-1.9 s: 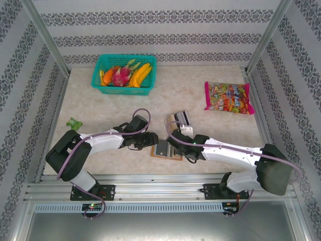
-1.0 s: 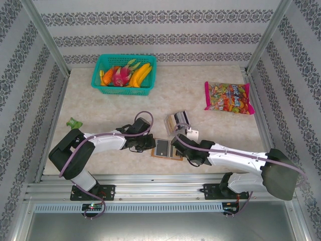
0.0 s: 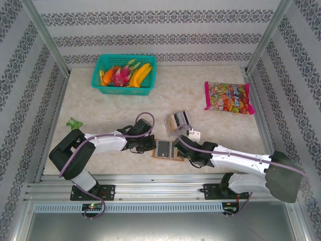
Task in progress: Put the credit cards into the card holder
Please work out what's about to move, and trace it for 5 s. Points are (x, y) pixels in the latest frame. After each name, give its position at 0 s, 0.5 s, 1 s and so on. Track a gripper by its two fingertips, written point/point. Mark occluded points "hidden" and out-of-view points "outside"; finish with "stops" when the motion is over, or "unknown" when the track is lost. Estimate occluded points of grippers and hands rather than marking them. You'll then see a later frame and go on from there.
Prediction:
gold credit card: (177, 151) (178, 151) (176, 149) (174, 148) (168, 148) (161, 149) stops
robot's right gripper: (185, 148)/(185, 148) (186, 148)/(186, 148) (184, 148)/(184, 148) (182, 146)/(182, 146) (176, 144)/(176, 144) (172, 145)/(172, 145) (175, 147)/(175, 147) (171, 146)/(171, 146) (174, 146)/(174, 146) stops

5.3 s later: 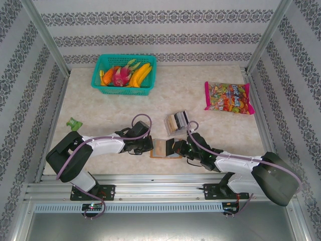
plain black credit card: (170, 147) (169, 147) (169, 146) (168, 147) (168, 147) (166, 147) (164, 147) (161, 148) (159, 148) stops
robot's left gripper: (151, 147)/(152, 147) (151, 147)/(152, 147) (151, 147)/(152, 147) (147, 147)/(152, 145) (143, 146)/(152, 144) (148, 147)/(152, 146) (149, 147)/(151, 146) (149, 147)/(151, 146) (149, 147)/(151, 146) (149, 147)/(151, 146) (145, 141)/(152, 140)
robot's right gripper: (174, 146)/(174, 146) (173, 146)/(173, 146) (172, 145)/(172, 145) (172, 147)/(172, 147) (172, 147)/(172, 147) (172, 147)/(172, 147) (169, 147)/(169, 147) (162, 147)/(162, 147) (165, 147)/(167, 148) (163, 149)/(163, 149) (173, 125)/(179, 126)

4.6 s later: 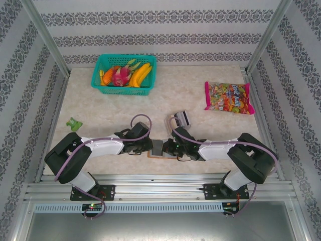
black VIP credit card: hidden hidden hidden hidden hidden hidden hidden hidden (178, 121) (179, 113) (176, 111)
robot's left gripper: (149, 147)/(151, 146) (147, 134)/(156, 131) (159, 124)/(168, 121) (162, 124)/(169, 119) (163, 125)/(169, 121) (163, 125)/(169, 121) (163, 125)/(169, 121) (163, 125)/(169, 121) (161, 125)/(168, 120) (165, 118)/(172, 113) (172, 111)/(174, 107)
robot's right gripper: (163, 149)/(163, 149) (180, 119)/(186, 119) (177, 118)/(184, 117) (176, 119)/(182, 117) (177, 119)/(183, 116) (178, 118)/(183, 116) (179, 116)/(180, 116) (179, 116)/(179, 116) (180, 115)/(180, 115) (184, 111)/(184, 111) (181, 108)/(181, 108)

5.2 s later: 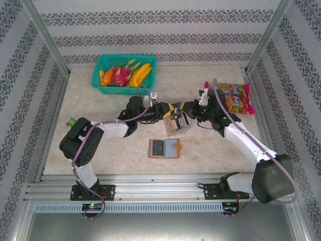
black VIP credit card: (176, 111) (165, 126) (159, 139) (159, 147) (160, 146) (162, 145) (162, 146) (164, 147) (165, 148) (167, 149) (168, 149)
robot's left gripper: (172, 110)/(173, 108) (169, 113)/(170, 112) (154, 136)/(154, 135) (158, 144)/(158, 144) (160, 143)/(160, 143) (162, 143)/(162, 143) (163, 144)/(163, 144) (162, 145)/(162, 145) (165, 146)/(165, 145) (166, 146)/(166, 146) (167, 146)/(168, 146)
robot's right gripper: (181, 108)/(181, 108) (181, 111)/(182, 112) (169, 143)/(169, 143) (175, 146)/(175, 146) (176, 145)/(176, 145) (176, 145)/(176, 145) (176, 145)/(176, 145) (176, 144)/(176, 144) (176, 144)/(176, 144) (184, 147)/(186, 147) (186, 148)/(187, 148)

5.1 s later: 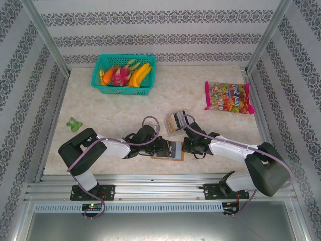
robot's left gripper: (167, 146)/(168, 146) (164, 148)/(166, 148) (167, 148)/(169, 148) (164, 149)/(167, 148) (169, 148)/(172, 148) (167, 146)/(171, 146) (168, 148)/(172, 147) (168, 148)/(172, 148) (161, 144)/(168, 144) (159, 124)/(167, 121) (163, 125)/(170, 122)
robot's right gripper: (186, 148)/(187, 148) (186, 148)/(186, 148) (185, 148)/(186, 148) (185, 148)/(186, 148) (185, 148)/(186, 148) (184, 148)/(185, 148) (184, 148)/(185, 148) (184, 148)/(185, 148) (184, 145)/(188, 145) (194, 115)/(200, 117) (186, 116)/(194, 116)

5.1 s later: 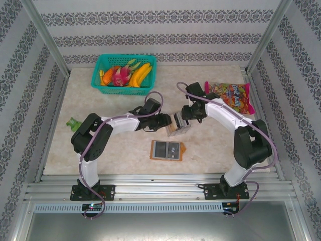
robot's right gripper: (186, 116)/(194, 116) (185, 118)/(194, 116) (187, 117)/(193, 115) (188, 116)/(193, 115) (188, 116)/(189, 115) (188, 115)/(188, 115) (184, 116)/(184, 116) (187, 116)/(187, 116) (185, 116)/(186, 116) (183, 117)/(184, 117) (181, 115)/(187, 114)

